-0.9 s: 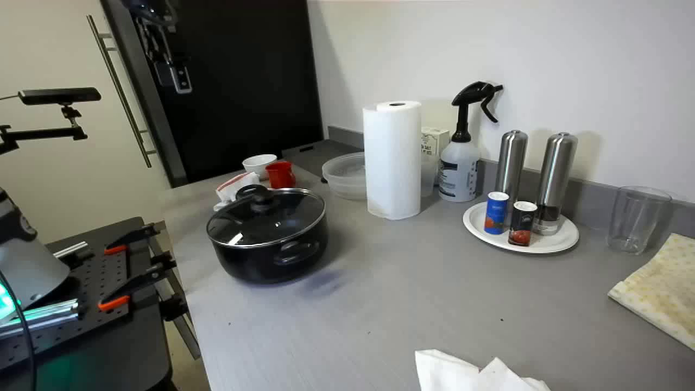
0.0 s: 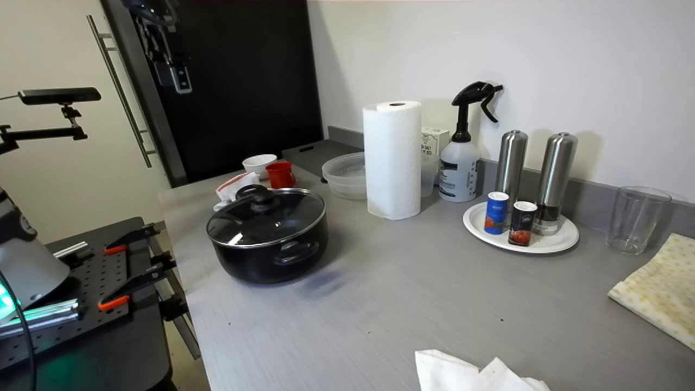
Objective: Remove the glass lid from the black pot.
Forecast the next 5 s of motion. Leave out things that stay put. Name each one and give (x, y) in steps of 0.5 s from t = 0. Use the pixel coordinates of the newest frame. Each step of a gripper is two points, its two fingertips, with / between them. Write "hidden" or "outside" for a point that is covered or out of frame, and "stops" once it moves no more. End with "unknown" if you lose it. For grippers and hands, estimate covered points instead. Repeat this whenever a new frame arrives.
glass lid: (266, 216) (266, 216) (266, 216) (266, 216) (266, 216) (266, 216) (266, 216) (268, 216) (268, 215) (257, 204) (242, 187)
gripper: (185, 92)/(170, 87) (196, 95)/(180, 89) (236, 115)/(219, 109) (270, 146)/(254, 137) (280, 180)/(264, 167) (276, 201)/(260, 186) (272, 214)/(255, 199) (273, 211)/(262, 202) (273, 207)/(263, 199) (259, 196)/(250, 190) (247, 172)/(237, 170)

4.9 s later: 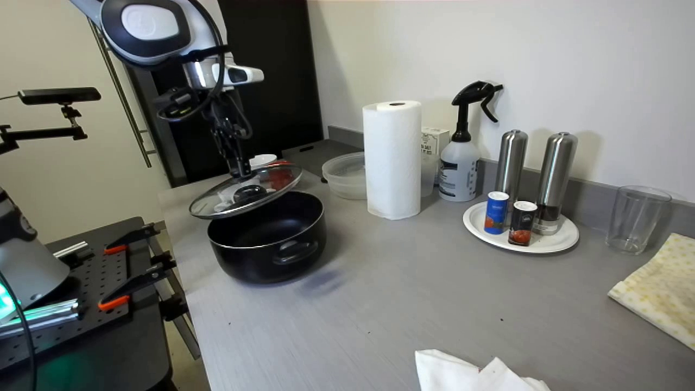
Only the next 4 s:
glass lid: (245, 190) (231, 180) (221, 180) (218, 189) (221, 193) (227, 193) (232, 192) (232, 203) (234, 205)
gripper: (249, 178)/(240, 175) (235, 165)/(226, 166) (224, 166)/(214, 169) (224, 178)/(212, 181) (228, 183)/(216, 187) (234, 180)/(222, 185) (236, 178)/(224, 185) (240, 184)/(228, 191) (245, 183)/(228, 194)

